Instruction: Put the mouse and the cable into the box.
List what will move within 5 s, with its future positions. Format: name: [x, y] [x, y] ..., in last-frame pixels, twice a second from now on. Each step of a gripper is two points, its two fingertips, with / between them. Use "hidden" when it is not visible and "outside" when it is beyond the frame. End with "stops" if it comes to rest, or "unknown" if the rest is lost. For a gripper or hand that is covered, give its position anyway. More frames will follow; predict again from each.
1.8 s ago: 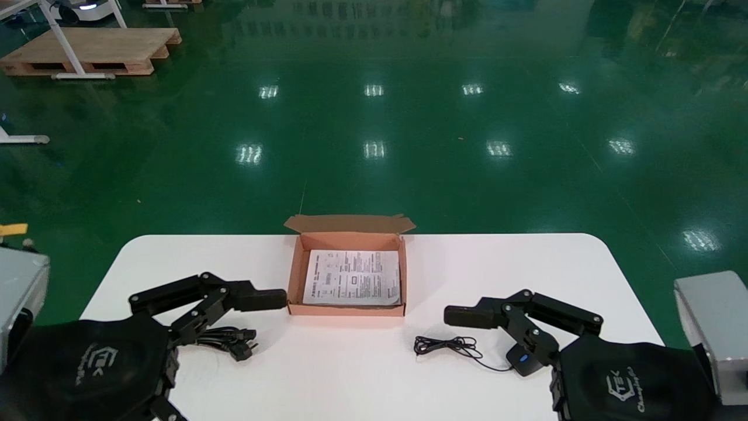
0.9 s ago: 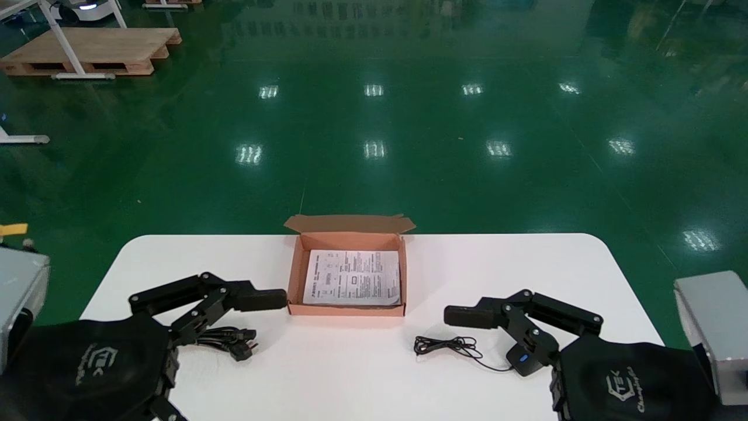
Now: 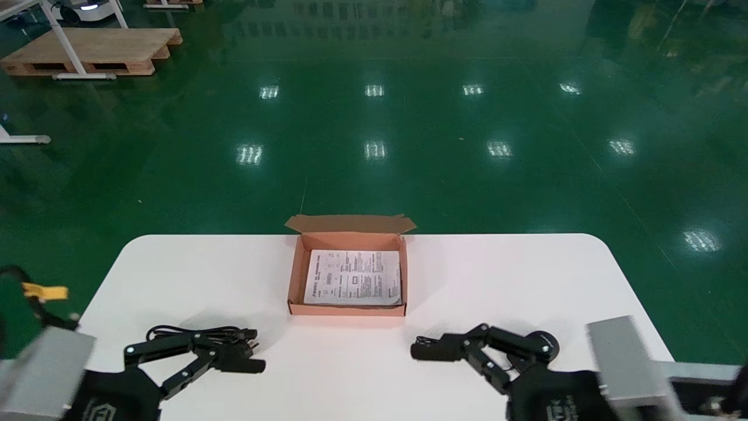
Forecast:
robot's left gripper: outside/[259, 378] [216, 397]/[231, 342] [208, 365]/[221, 316] [195, 351]/[207, 307] [194, 358]/[207, 314] [194, 356]/[207, 313] [194, 356]/[207, 313] [195, 355]/[207, 314] [198, 350]/[207, 319] [202, 342]/[206, 328] [216, 304]/[217, 298]
robot's right gripper: outside/[420, 364] [398, 414]/[406, 351] [391, 408]/[399, 347] [391, 409]/[399, 348] [400, 399]/[407, 344] [430, 359]/[435, 315] [443, 356]/[448, 314] [442, 355]/[447, 315] [442, 348]/[445, 320] [442, 340]/[443, 329] [463, 300]/[464, 296]

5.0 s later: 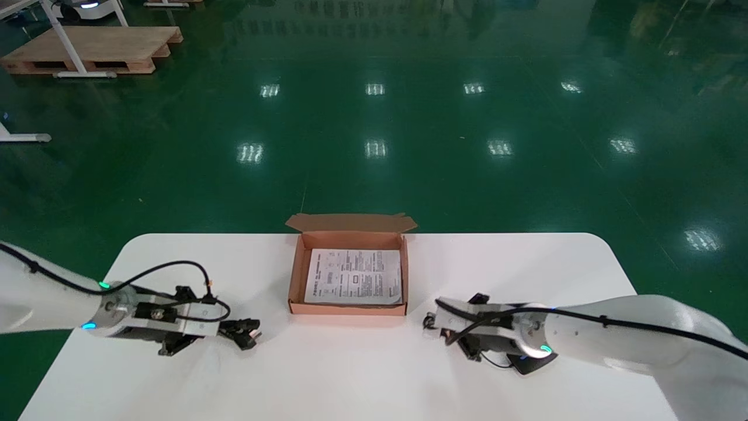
bundled black power cable: [208, 329] [325, 216] [335, 247] [343, 271] [343, 269] [344, 268] [345, 268] [347, 268] hidden hidden hidden
black wired mouse: [534, 353] [527, 173] [543, 170] [561, 169] [585, 172] [609, 175] [459, 205] [397, 246] [323, 284] [349, 287] [359, 293]
robot's left gripper: [216, 304]/[217, 298] [316, 231]/[317, 225] [342, 245]/[343, 239] [342, 263]/[343, 258] [340, 267]/[341, 262] [317, 248]/[319, 234] [205, 193]/[194, 164] [199, 196]/[184, 158] stops
robot's right gripper: [463, 300]/[464, 296] [549, 142]/[551, 139] [570, 101]/[573, 97] [569, 102]/[572, 99] [569, 103]/[572, 99] [556, 110]/[559, 107] [472, 137]/[473, 133] [366, 175]/[367, 171] [315, 223]/[316, 219] [346, 239]/[345, 236] [346, 241]/[346, 231]

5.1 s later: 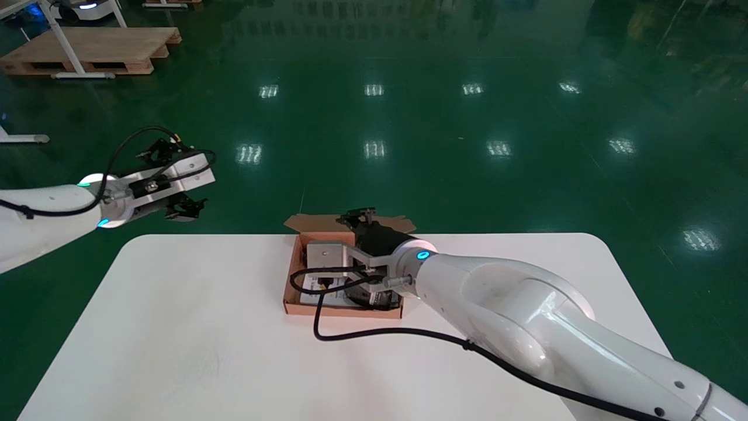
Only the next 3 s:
robot's left gripper: [198, 198]/[183, 158] [198, 198]/[183, 158] [217, 214]/[198, 176] [258, 240]/[235, 204] [286, 261]/[263, 221] [292, 323]/[278, 257] outside/[269, 330]
robot's right gripper: [347, 244]/[347, 231] [375, 298]/[381, 268] [386, 356]/[402, 312] [391, 386]/[409, 330] [425, 416]/[436, 330] outside/[457, 332] outside/[458, 331]

